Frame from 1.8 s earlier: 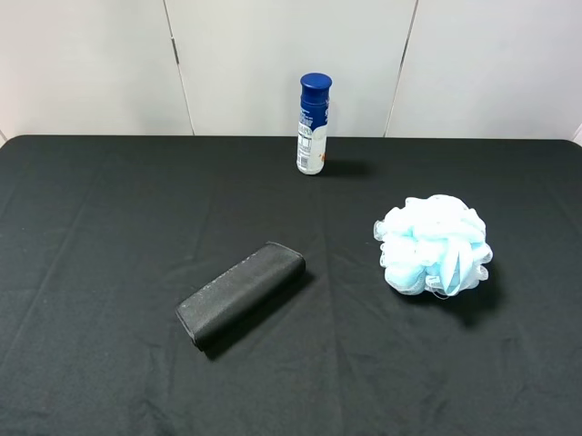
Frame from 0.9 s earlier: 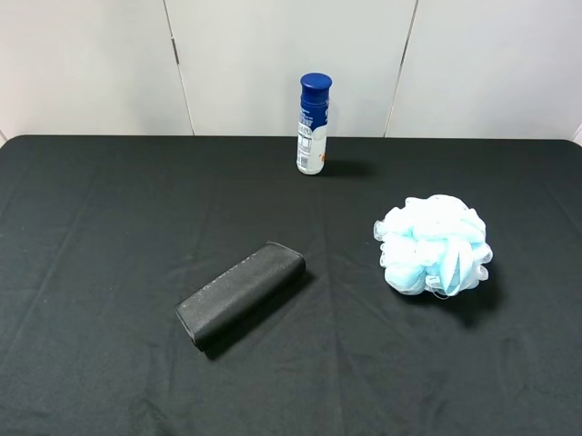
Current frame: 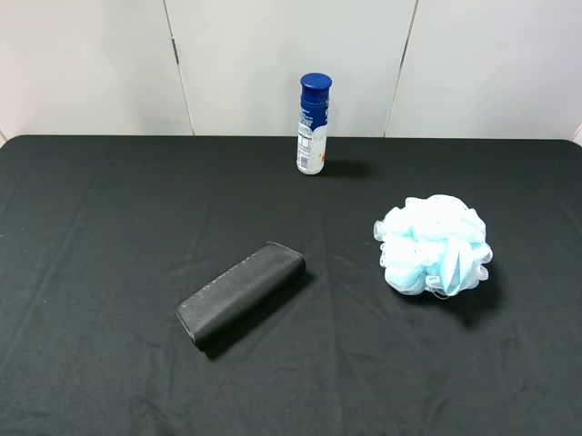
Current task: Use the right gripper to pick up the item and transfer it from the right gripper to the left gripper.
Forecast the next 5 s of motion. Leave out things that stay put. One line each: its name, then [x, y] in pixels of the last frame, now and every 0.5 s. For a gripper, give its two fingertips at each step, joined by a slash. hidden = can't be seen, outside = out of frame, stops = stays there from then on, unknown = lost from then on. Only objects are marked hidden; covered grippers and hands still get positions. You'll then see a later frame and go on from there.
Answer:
blue and white bath pouf: [434, 245] [434, 245] [434, 245] [432, 252] [431, 227] [431, 194] [427, 159] [417, 141] [406, 124] [398, 107] [396, 104]
left gripper: outside outside outside outside outside outside outside outside [307, 165]/[244, 96] [392, 166]/[340, 98] [385, 147]/[359, 109]
right gripper: outside outside [467, 197]/[461, 185] [431, 237]/[421, 228] [426, 215]/[417, 207] [431, 174]/[424, 166] [433, 133]/[428, 126] [429, 112]/[423, 104] [424, 92]/[417, 83] [415, 73]/[407, 62] [417, 65]/[408, 54]

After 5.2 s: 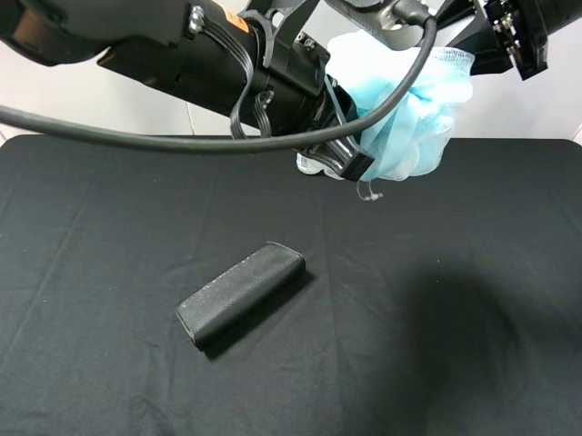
blue and white bath pouf: [396, 104] [393, 117] [334, 116] [203, 69] [118, 54] [98, 88] [106, 126] [116, 160] [128, 179] [139, 185] [150, 190]
left gripper: [380, 138]/[367, 114] [370, 138]/[360, 116] [307, 129]/[300, 110] [176, 80]/[175, 64] [83, 59]/[88, 46] [65, 101]/[71, 88] [76, 142]/[81, 129] [93, 179]/[97, 166] [109, 199]/[115, 187] [123, 201]/[132, 189] [136, 203]/[148, 192]
right gripper: [418, 62]/[409, 51] [461, 124]/[414, 74] [475, 129]/[429, 89] [501, 126]/[489, 104] outside outside outside outside outside outside outside

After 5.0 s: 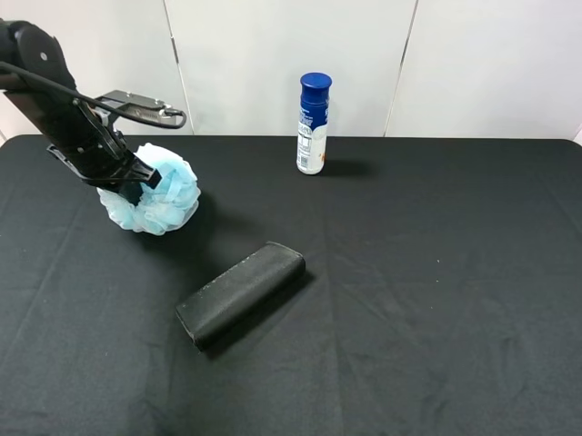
left gripper: [136, 203]/[148, 192] [135, 155]/[144, 144] [126, 109]/[134, 98] [97, 81]/[105, 66] outside outside outside outside outside outside outside

